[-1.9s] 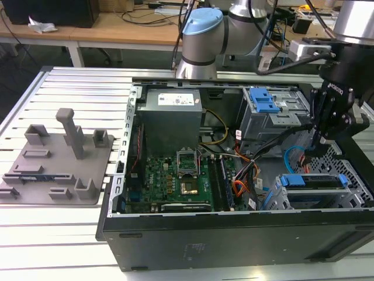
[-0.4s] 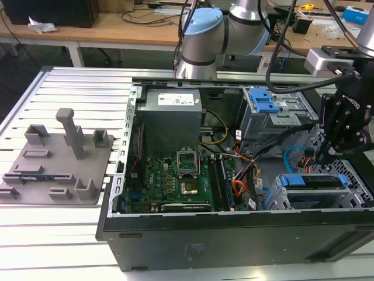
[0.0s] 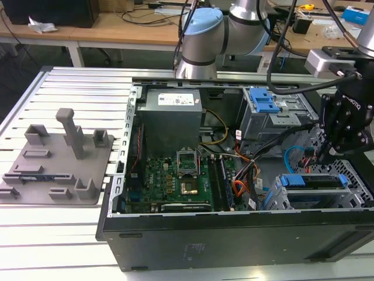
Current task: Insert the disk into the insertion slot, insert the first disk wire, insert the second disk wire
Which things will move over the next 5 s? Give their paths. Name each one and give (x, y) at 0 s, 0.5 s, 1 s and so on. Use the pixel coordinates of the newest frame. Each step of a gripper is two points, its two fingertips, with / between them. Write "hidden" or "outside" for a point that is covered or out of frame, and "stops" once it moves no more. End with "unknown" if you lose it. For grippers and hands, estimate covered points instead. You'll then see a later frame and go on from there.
gripper: (322, 156)/(324, 159) (325, 160)/(327, 163) (324, 159)/(326, 162) (324, 159)/(325, 162) (324, 159)/(326, 162) (325, 159)/(327, 162) (325, 160)/(327, 163) (327, 163)/(329, 166) (328, 165)/(330, 168) stops

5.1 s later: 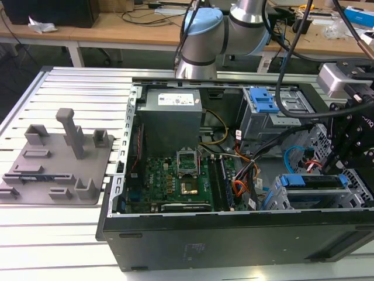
gripper: (328, 167)/(330, 170) (328, 167)/(330, 170) (328, 168)/(330, 171) (328, 168)/(329, 172) (327, 169)/(329, 172) (326, 170)/(328, 173) (325, 171)/(327, 174) (324, 173)/(326, 176) (326, 160)/(335, 176) (330, 153)/(340, 168) (331, 152)/(341, 167)

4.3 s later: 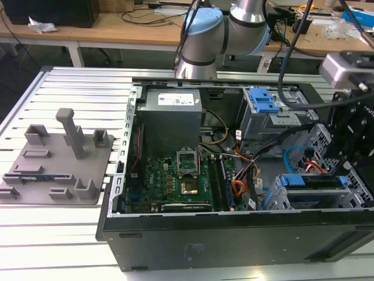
gripper: (328, 155)/(338, 171) (331, 152)/(341, 167) (331, 152)/(341, 167) (331, 152)/(341, 167) (331, 152)/(341, 167) (331, 151)/(341, 166) (329, 147)/(340, 160) (328, 144)/(339, 156) (327, 143)/(338, 154) (319, 142)/(330, 152) (311, 141)/(322, 151)

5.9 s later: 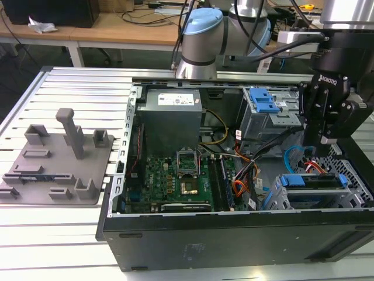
gripper: (307, 144)/(318, 154) (306, 146)/(317, 155) (306, 146)/(317, 156) (307, 149)/(315, 156) (307, 149)/(315, 156) (306, 149)/(314, 156) (307, 150)/(312, 154) (308, 152)/(310, 153) (308, 152)/(311, 153) (316, 152)/(318, 153) (317, 153)/(319, 155)

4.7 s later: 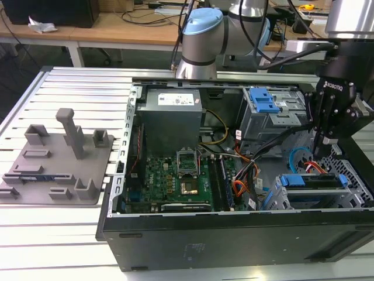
gripper: (317, 152)/(319, 154) (316, 152)/(318, 154) (314, 153)/(316, 155) (313, 153)/(315, 156) (314, 157)/(316, 159) (312, 157)/(313, 160) (311, 157)/(313, 160) (314, 162)/(316, 165) stops

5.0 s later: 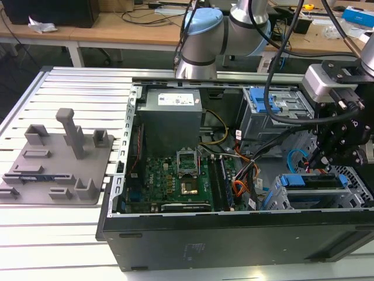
gripper: (314, 161)/(315, 164) (315, 161)/(317, 164) (316, 162)/(317, 166) (316, 163)/(318, 166) (317, 165)/(319, 168) (318, 166)/(319, 169) (318, 167)/(319, 170) stops

